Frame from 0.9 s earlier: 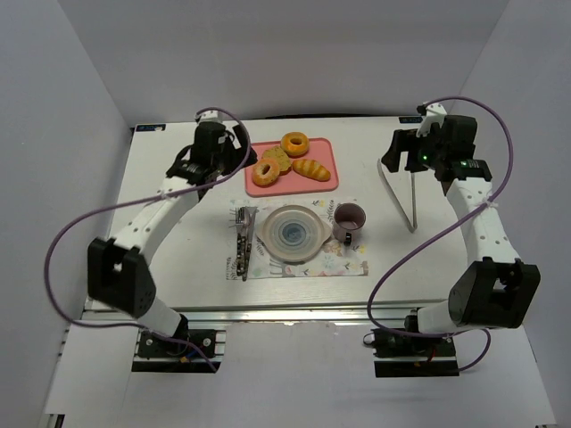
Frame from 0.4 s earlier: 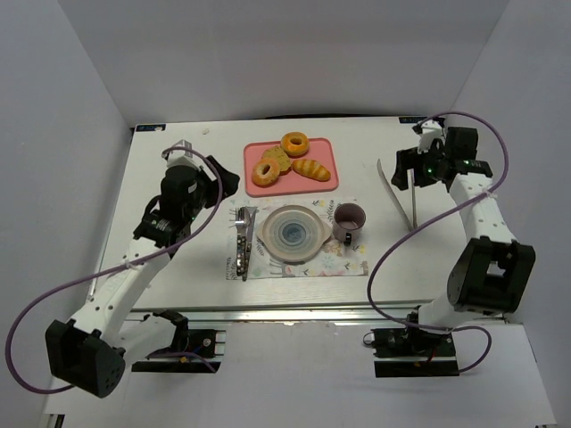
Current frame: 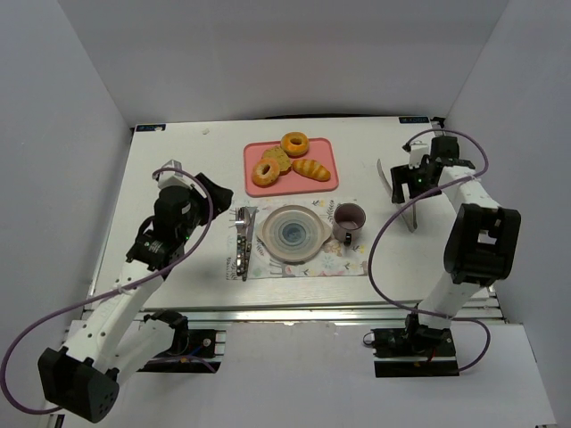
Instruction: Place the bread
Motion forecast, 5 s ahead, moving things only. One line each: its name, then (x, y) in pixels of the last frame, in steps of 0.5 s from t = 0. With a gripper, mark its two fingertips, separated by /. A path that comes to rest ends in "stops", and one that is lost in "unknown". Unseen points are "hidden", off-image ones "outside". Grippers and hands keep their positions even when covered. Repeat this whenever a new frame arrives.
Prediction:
metal tongs: (402, 194) (401, 194) (401, 193) (371, 155) (347, 164) (338, 170) (338, 174) (339, 171) (333, 194) (329, 208) (324, 199)
striped oblong bread roll: (311, 169) (311, 169) (311, 169) (311, 169) (311, 169) (311, 170) (310, 171) (310, 171) (300, 194) (294, 209) (294, 215)
robot's left gripper: (211, 202)/(230, 191) (208, 206)/(227, 194) (208, 206)/(226, 193) (207, 207)/(224, 193) (204, 208)/(221, 194) stops
robot's right gripper: (394, 201)/(418, 196) (395, 209)/(417, 206) (401, 201)/(403, 201) (372, 165)/(383, 161) (341, 176)/(351, 170) (341, 180)/(349, 174) (340, 185)/(351, 178) (342, 178)/(349, 174) (338, 208)/(343, 202) (336, 216)/(341, 210) (332, 219)/(341, 208)

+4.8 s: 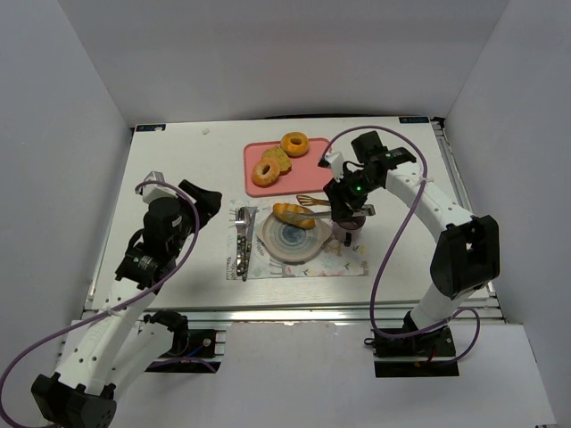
metal tongs: (327, 209) (320, 185) (306, 169) (299, 164) (298, 173) (304, 182) (319, 215) (323, 215) (347, 172) (396, 168) (407, 187)
pale sugared bagel: (265, 172) (265, 172) (265, 173) (264, 173) (264, 173) (269, 175) (310, 167) (340, 149) (345, 148) stops
robot's right gripper: (333, 219)/(341, 208) (327, 202)/(336, 191) (306, 175)/(316, 170) (301, 170)/(311, 165) (303, 185)/(306, 184) (302, 168)/(304, 167) (326, 235)/(327, 234) (327, 226)/(329, 225) (345, 180)/(347, 179) (388, 170)/(391, 170) (403, 204)/(416, 205)

